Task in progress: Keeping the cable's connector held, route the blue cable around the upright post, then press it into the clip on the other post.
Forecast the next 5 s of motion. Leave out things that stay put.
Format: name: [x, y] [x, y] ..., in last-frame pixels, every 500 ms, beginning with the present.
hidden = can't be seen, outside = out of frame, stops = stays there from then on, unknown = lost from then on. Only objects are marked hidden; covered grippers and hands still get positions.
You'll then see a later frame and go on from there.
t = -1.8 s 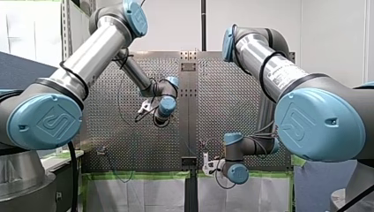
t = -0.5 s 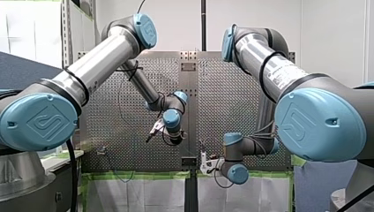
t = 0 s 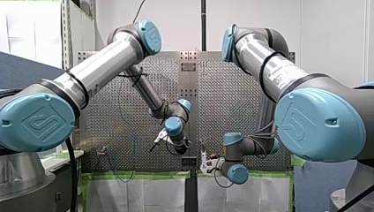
thin blue cable with connector: [150, 148] [151, 150] [151, 151] [152, 157] [152, 167] [153, 177] [155, 182] [156, 183] [158, 182] [160, 181] [163, 179]
robot's left gripper: [184, 151] [192, 154] [191, 152] [190, 151] [191, 148] [190, 149] [191, 150] [195, 148] [194, 148] [195, 149] [196, 145]
robot's right gripper: [216, 160] [216, 160] [215, 160] [217, 160] [219, 158] [221, 156] [223, 154] [222, 152] [226, 150] [228, 148] [232, 144]

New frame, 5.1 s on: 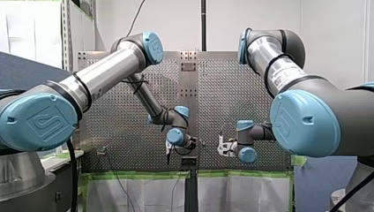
thin blue cable with connector: [163, 179] [166, 178] [168, 177] [169, 177] [169, 176] [170, 176] [170, 176] [167, 176] [168, 177] [171, 177] [174, 177]
robot's left gripper: [195, 145] [193, 148] [184, 149] [183, 149] [179, 148] [182, 151] [186, 150] [189, 150] [190, 151] [200, 150] [213, 154]
robot's right gripper: [233, 144] [240, 144] [246, 143] stops

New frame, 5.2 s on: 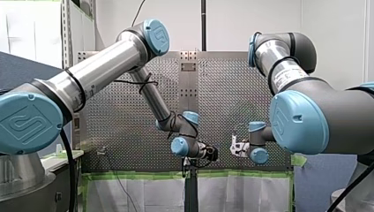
robot's left gripper: [219, 155] [214, 158] [207, 155] [201, 149] [197, 147] [196, 147] [196, 147] [197, 142] [199, 132] [192, 127] [185, 124]

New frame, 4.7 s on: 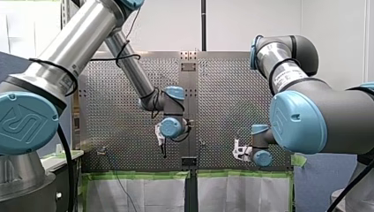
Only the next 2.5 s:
robot's left gripper: [189, 125] [182, 122] [175, 119] stops

